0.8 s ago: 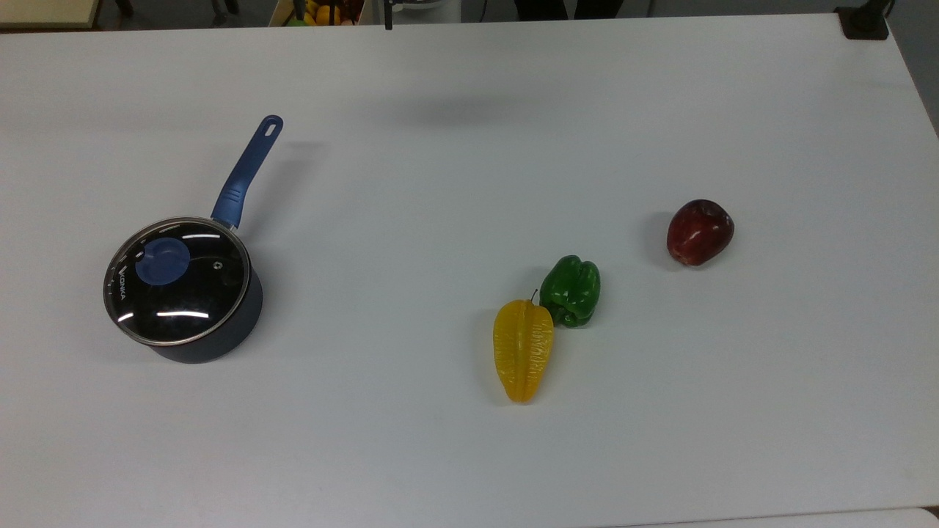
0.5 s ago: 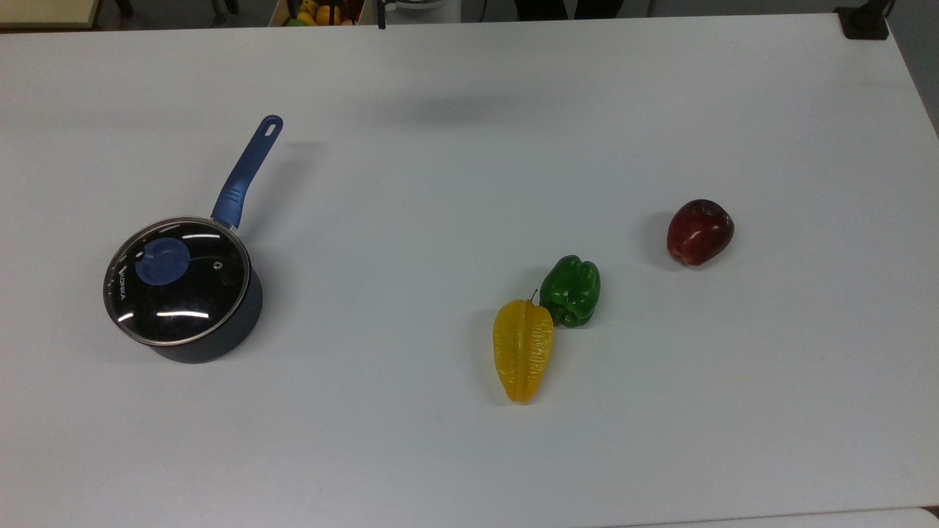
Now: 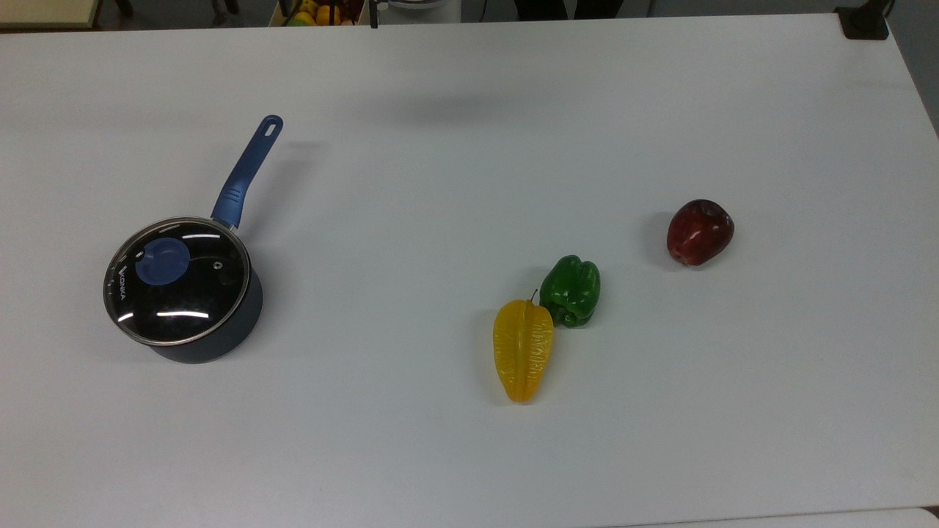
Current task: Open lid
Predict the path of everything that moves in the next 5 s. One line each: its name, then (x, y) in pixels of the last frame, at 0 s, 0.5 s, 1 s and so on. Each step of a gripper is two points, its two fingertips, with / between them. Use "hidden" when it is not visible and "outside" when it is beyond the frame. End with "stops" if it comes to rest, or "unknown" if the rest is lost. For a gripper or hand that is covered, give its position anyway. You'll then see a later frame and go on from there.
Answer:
gripper: (287, 14)/(365, 25) (232, 20)/(311, 28) (109, 96)/(185, 111) (78, 177)/(153, 191) (109, 224)/(181, 239) (113, 242)/(182, 259) (133, 252)/(201, 268) (139, 257)/(195, 270) (135, 256)/(191, 269) (138, 258)/(184, 269) (132, 252)/(177, 263)

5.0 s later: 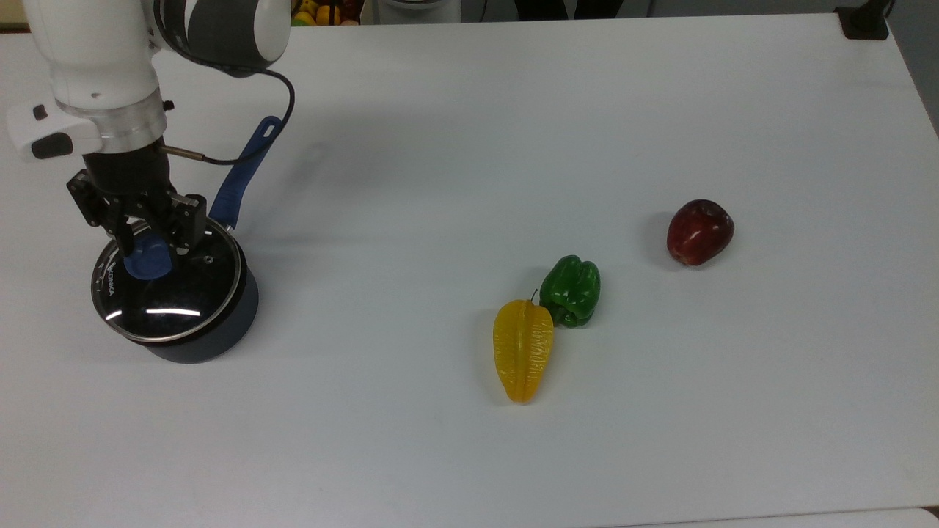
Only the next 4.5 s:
glass lid with blue knob: (166, 277) (160, 242) (70, 165) (62, 161) (69, 183) (76, 197) stops
gripper: (132, 252)/(178, 263) (125, 217)/(172, 228) (29, 140)/(75, 152) (20, 126)/(62, 137) (43, 166)/(82, 178) (45, 176)/(83, 188) (24, 169)/(86, 187) (153, 130)/(228, 144) (309, 35)/(389, 41) (325, 6)/(403, 12)

